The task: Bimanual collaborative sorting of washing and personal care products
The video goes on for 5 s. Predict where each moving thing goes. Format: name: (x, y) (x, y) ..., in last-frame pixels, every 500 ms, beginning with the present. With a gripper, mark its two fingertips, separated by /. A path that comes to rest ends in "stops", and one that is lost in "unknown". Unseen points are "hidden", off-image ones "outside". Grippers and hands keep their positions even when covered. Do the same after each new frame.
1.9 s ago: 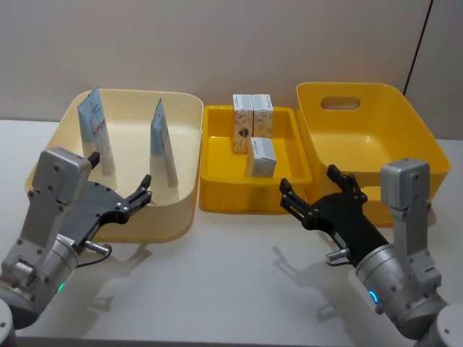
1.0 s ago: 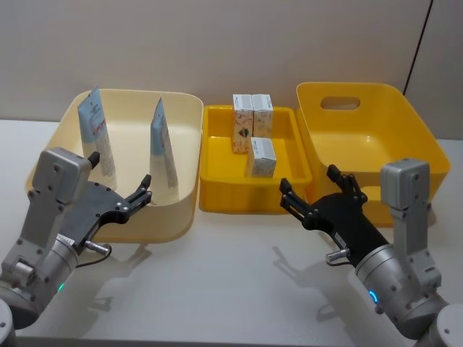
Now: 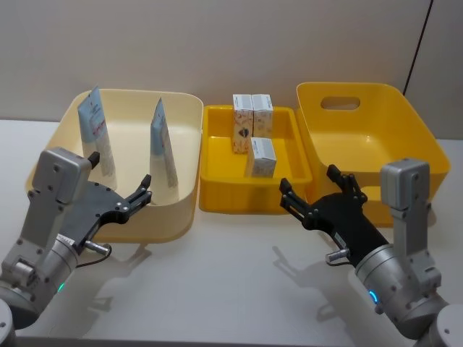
robot's right gripper: (284, 183)/(331, 168) (265, 184)/(311, 170) (249, 173)/(297, 161) (255, 152)/(303, 142) (241, 155)/(287, 147) (235, 153)/(280, 147) (240, 154)/(284, 147) (240, 152)/(285, 145) (242, 150)/(286, 145) (243, 150)/(285, 146) (252, 149)/(276, 147)

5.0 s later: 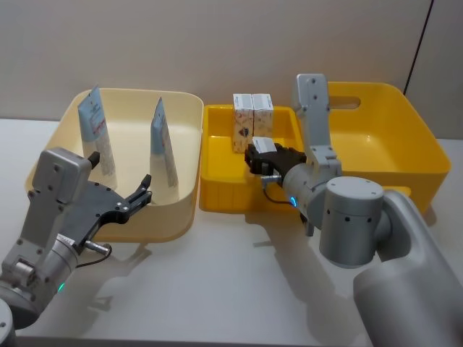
small white patterned carton: (261, 159) (260, 158) (260, 158) (259, 156) (257, 132) (285, 75) (310, 32) (325, 47) (340, 63) (344, 93) (331, 144)
robot's right gripper: (252, 149)/(276, 147) (254, 149)/(273, 147) (254, 149)/(273, 147) (254, 146)/(273, 144) (253, 109)/(273, 108) (264, 44)/(286, 43) outside outside (361, 20)/(384, 21) (340, 65)/(361, 65) (330, 80)/(357, 80)

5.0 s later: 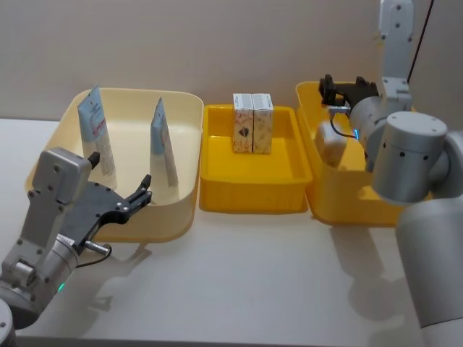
robot's left gripper: (97, 153)/(146, 177) (97, 153)/(146, 177) (97, 153)/(146, 177) (97, 153)/(146, 177) (97, 153)/(146, 177) (97, 153)/(146, 177) (97, 154)/(146, 177) (104, 150)/(149, 175) (111, 133)/(151, 160) (130, 118)/(170, 146) (143, 125)/(186, 151)
robot's right gripper: (330, 80)/(357, 80) (319, 85)/(365, 85) stops

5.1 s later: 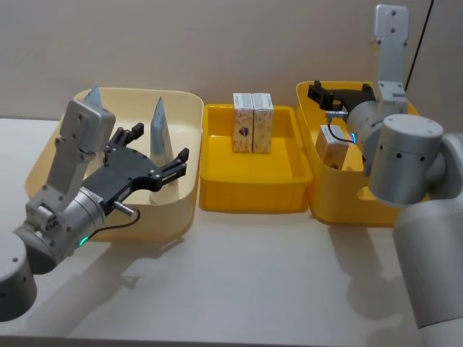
blue and white tube: (163, 154) (163, 154) (163, 154) (163, 154) (163, 154) (164, 153) (165, 151) (165, 149) (165, 148) (165, 147) (165, 142)
robot's left gripper: (141, 125)/(185, 151) (120, 121)/(165, 144) (118, 121)/(161, 142) (126, 119)/(167, 139) (127, 114)/(167, 135) (126, 112)/(167, 133) (142, 105)/(180, 128) (153, 101)/(185, 122) (163, 104)/(179, 115) (167, 108)/(173, 112) (167, 108)/(173, 112)

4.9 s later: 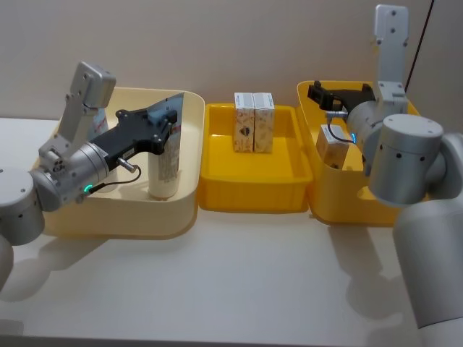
blue and white tube: (164, 145) (171, 128) (181, 112) (198, 86) (205, 58) (205, 44) (204, 38) stops
robot's left gripper: (168, 108)/(173, 112) (171, 92)/(176, 96) (184, 75)/(189, 79) (203, 48)/(208, 53) (210, 15)/(214, 20) outside/(212, 4) outside stops
robot's right gripper: (318, 86)/(364, 87) (318, 86)/(364, 87) (318, 86)/(364, 87) (318, 87)/(364, 87) (301, 74)/(348, 73) (272, 61)/(319, 57) (266, 73)/(312, 67) (248, 86)/(291, 72) (212, 84)/(253, 64) (196, 80)/(237, 57) (179, 70)/(220, 47)

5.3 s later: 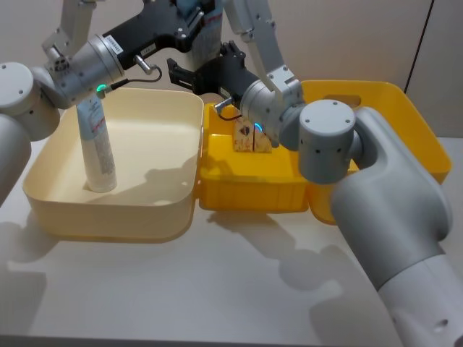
blue and white tube: (202, 36) (198, 39) (194, 39) (194, 39) (193, 39) (193, 39) (193, 39) (197, 37) (222, 29) (279, 11) (316, 0)
robot's left gripper: outside outside outside outside outside outside outside outside/(220, 3) outside/(227, 12) stops
robot's right gripper: (171, 64)/(212, 42) (166, 59)/(202, 41) (167, 56)/(195, 43) (168, 55)/(193, 43) (170, 54)/(191, 44) (170, 54)/(191, 44) (170, 54)/(191, 44) (170, 54)/(191, 44) (195, 43)/(216, 33) (257, 18)/(280, 9) (315, 3)/outside

